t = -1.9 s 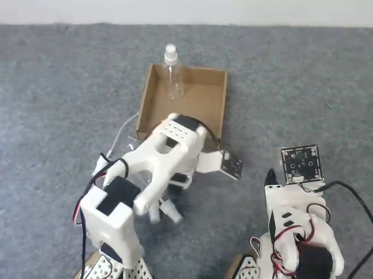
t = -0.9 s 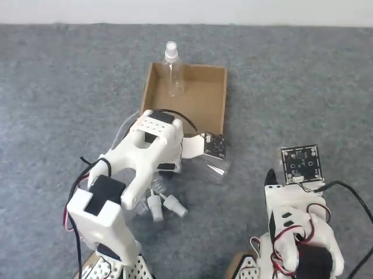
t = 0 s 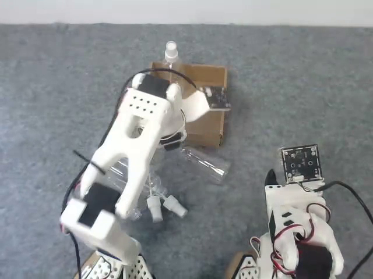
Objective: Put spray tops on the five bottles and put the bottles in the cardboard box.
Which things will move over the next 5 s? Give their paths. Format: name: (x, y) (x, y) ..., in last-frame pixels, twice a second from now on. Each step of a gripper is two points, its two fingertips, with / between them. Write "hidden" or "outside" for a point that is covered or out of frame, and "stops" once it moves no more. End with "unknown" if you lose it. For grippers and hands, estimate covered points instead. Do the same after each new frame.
white spray top with tube: hidden hidden hidden (146, 112) (133, 120) (118, 126) (106, 131) (99, 136) (88, 147) (89, 144) (100, 143)
clear plastic bottle: (288, 170) hidden (271, 167) (256, 165) (242, 163) (231, 164) (218, 165) (206, 166) (200, 164) (185, 177) (185, 177)
left gripper: (154, 145)/(164, 148) (156, 126)/(168, 130) (156, 114)/(172, 119) (143, 105)/(161, 110) (126, 108)/(146, 110) (112, 104)/(129, 105) (100, 99)/(114, 99) (90, 103)/(105, 102) (76, 115)/(91, 115) (78, 111)/(92, 111) (92, 112)/(105, 112)
right gripper: (272, 169)/(303, 165) (271, 170)/(302, 165) (259, 168)/(290, 161) (240, 167)/(270, 156) (226, 166)/(255, 152) (213, 168)/(242, 150) (200, 170)/(228, 149) (188, 174)/(214, 149) (178, 171)/(204, 146) (164, 188)/(186, 158) (164, 188)/(186, 158)

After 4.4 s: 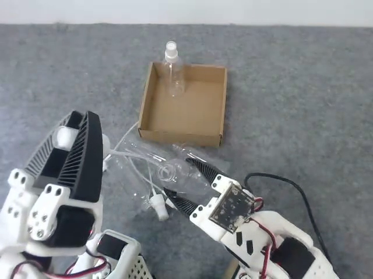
white spray top with tube: (87, 144) (98, 143) (108, 143) (118, 143) hidden (152, 172) (155, 172) (160, 171) (165, 171) stops
left gripper: (75, 110)/(89, 111) (89, 111)/(103, 112) (102, 112)/(116, 113) (116, 113)/(130, 115) (138, 125)/(163, 133) (126, 139)/(162, 154) (116, 147)/(153, 164) (117, 146)/(153, 160) (118, 145)/(153, 157) (112, 144)/(148, 155) (94, 145)/(133, 154)

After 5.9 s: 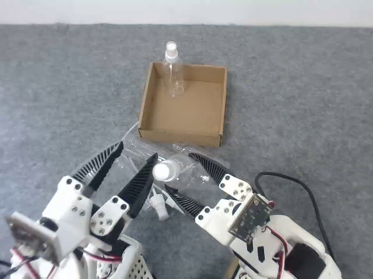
white spray top with tube: (167, 170) (166, 171) (165, 169) (164, 168) (164, 170) (165, 171) (172, 174) (178, 177) (182, 177) (184, 177) (185, 171)
left gripper: (122, 141)/(157, 153) (105, 148)/(144, 160) (112, 148)/(150, 162) (112, 148)/(149, 159) (102, 154)/(140, 166) (106, 154)/(138, 165) (122, 154)/(151, 165) (139, 153)/(164, 166) (131, 150)/(157, 161) (116, 146)/(144, 155) (109, 143)/(137, 149)
right gripper: (165, 184)/(188, 153) (165, 184)/(188, 153) (165, 184)/(188, 153) (164, 184)/(187, 153) (165, 184)/(188, 153) (165, 184)/(188, 154) (164, 185)/(188, 154) (164, 186)/(188, 154) (165, 184)/(190, 153) (167, 182)/(191, 151) (168, 176)/(192, 146)

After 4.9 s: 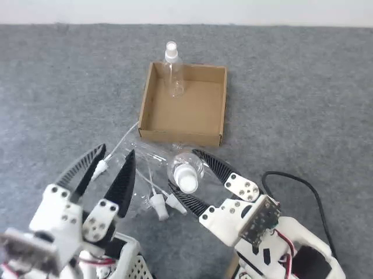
white spray top with tube: (186, 177) (177, 148) (160, 110) (149, 87) (138, 64) (137, 51) (146, 45) (155, 62) (157, 68) (158, 71) (158, 71)
clear plastic bottle: (186, 169) (189, 153) (174, 121) (164, 101) (154, 82) (150, 70) (152, 69) (160, 84) (161, 89) (162, 92) (162, 92)
left gripper: (105, 144)/(134, 149) (123, 139)/(147, 145) (107, 129)/(128, 130) (97, 133)/(117, 131) (86, 137)/(106, 132) (73, 139)/(91, 133) stops
right gripper: (168, 180)/(192, 149) (166, 160)/(191, 132) (155, 128)/(183, 102) (147, 106)/(174, 85) (138, 84)/(165, 67) (138, 70)/(164, 58) (137, 65)/(166, 57) (147, 81)/(174, 73) (148, 85)/(174, 78) stops

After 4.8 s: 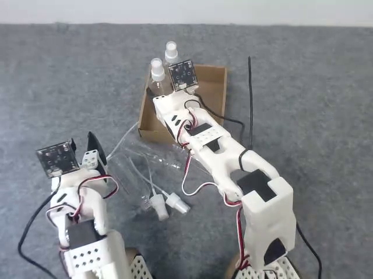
white spray top with tube: (158, 71) (158, 71) (161, 71) (163, 72) (164, 72) stops
right gripper: (147, 88)/(175, 81) (147, 88)/(175, 81) (149, 88)/(181, 82) (152, 92)/(183, 85) (155, 96)/(185, 88) (157, 99)/(187, 90) (160, 100)/(189, 91) (162, 101)/(191, 92) (169, 108)/(198, 98) (178, 119)/(207, 109) (176, 146)/(204, 130)

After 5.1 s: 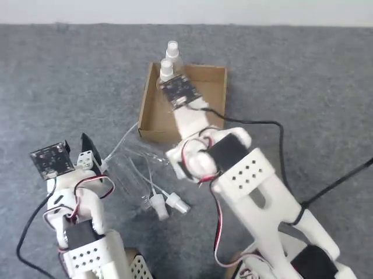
right gripper: (173, 153)/(200, 135) (175, 176)/(198, 153) (183, 178)/(203, 155) (192, 181)/(209, 156) (201, 187)/(214, 159) (194, 184)/(208, 157) (194, 186)/(206, 158) (198, 187)/(209, 159) (202, 188)/(212, 161) (206, 189)/(214, 162) (198, 177)/(209, 153)

